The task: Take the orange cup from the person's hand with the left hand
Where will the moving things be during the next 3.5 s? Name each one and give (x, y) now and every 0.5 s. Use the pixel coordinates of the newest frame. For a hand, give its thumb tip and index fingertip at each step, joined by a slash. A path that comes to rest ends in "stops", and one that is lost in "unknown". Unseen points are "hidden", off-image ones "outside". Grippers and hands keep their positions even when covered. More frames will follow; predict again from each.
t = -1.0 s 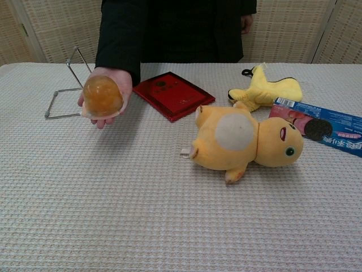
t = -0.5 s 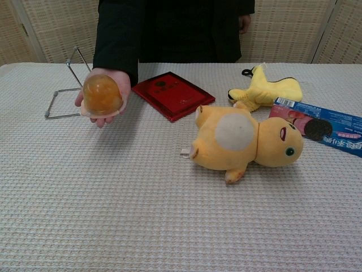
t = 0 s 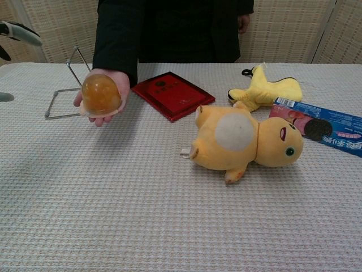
orange jelly cup: (101, 96) (102, 95) (101, 94) (99, 95) (92, 93) (82, 82) (34, 109) (31, 148)
robot hand: (14, 97)/(41, 44) (70, 99)/(100, 61) (88, 105)/(116, 75) (96, 106)/(117, 83) (96, 99)/(109, 81) (86, 87)/(97, 67) (38, 113)/(50, 95) (35, 150)/(46, 132)
human hand on the left: (75, 105)/(91, 121) (75, 104)/(92, 120) (74, 103)/(91, 119) (72, 104)/(89, 120) (74, 106)/(91, 121) (84, 108)/(101, 120) (86, 104)/(103, 115) (84, 101)/(101, 112)

